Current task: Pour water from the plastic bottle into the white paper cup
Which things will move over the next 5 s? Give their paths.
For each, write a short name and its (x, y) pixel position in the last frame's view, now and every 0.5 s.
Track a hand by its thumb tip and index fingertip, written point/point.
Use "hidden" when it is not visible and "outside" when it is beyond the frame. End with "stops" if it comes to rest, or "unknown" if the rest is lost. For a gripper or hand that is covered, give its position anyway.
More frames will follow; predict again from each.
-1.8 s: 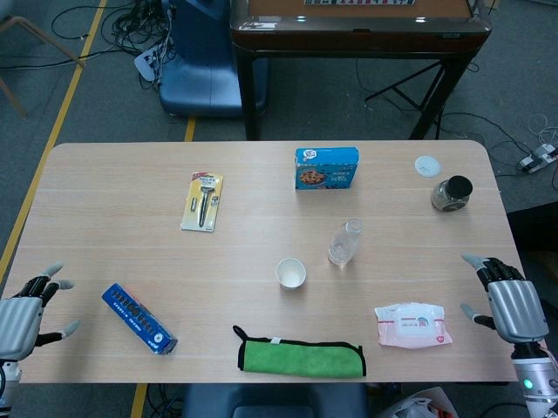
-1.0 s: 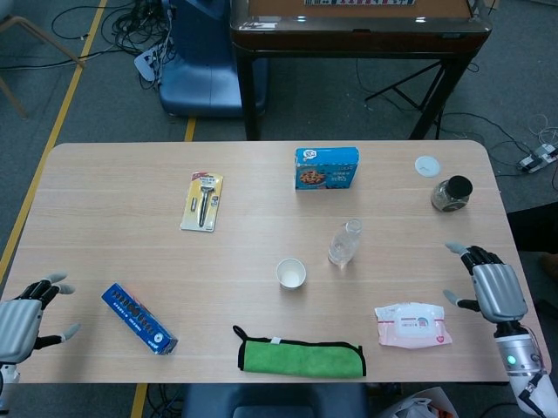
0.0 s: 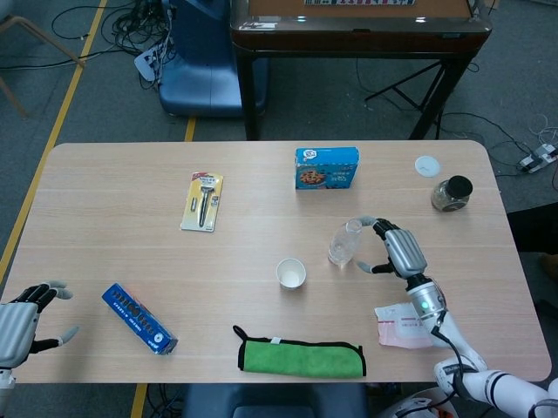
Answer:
clear plastic bottle: (345, 243) (345, 243) (344, 243) (341, 243) (339, 242) (340, 240) (339, 239) (334, 238) (329, 238) (331, 238) (338, 236)
left robot hand: (78, 327)/(66, 284) (78, 328)/(68, 285) (75, 327)/(65, 286) (73, 326)/(62, 286) (71, 326)/(59, 286) stops
right robot hand: (357, 262)/(355, 219) (350, 259)/(350, 219) (337, 261)/(337, 221) (332, 259)/(335, 224) (329, 257)/(333, 226) (330, 255)/(333, 224) (337, 252)/(332, 223) (341, 250)/(330, 224) (337, 250)/(320, 228) (336, 248)/(318, 230) (341, 247)/(323, 230)

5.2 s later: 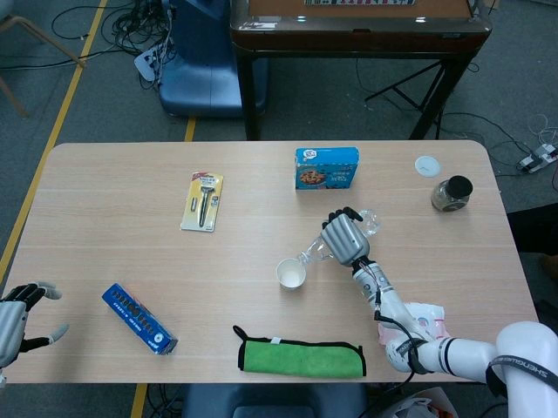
clear plastic bottle: (341, 236) (342, 235) (343, 233) (344, 233) (343, 236) (338, 244) (353, 242) (369, 241) (368, 245) stops
right robot hand: (344, 246)/(325, 231) (342, 245)/(323, 231) (342, 245)/(323, 231) (344, 245)/(324, 231) (344, 248)/(326, 232) (344, 255)/(330, 233) (352, 257)/(345, 227) (359, 256)/(362, 223) (357, 260)/(362, 227) (358, 264)/(361, 221) (374, 266)/(375, 217)

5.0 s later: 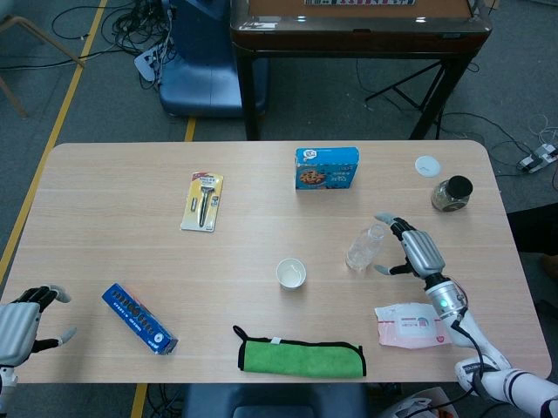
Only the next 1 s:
left robot hand: (75, 328)/(65, 290) (84, 329)/(75, 290) (85, 324)/(76, 283)
right robot hand: (374, 266)/(375, 217) (425, 286)/(425, 232) (449, 305)/(450, 250)

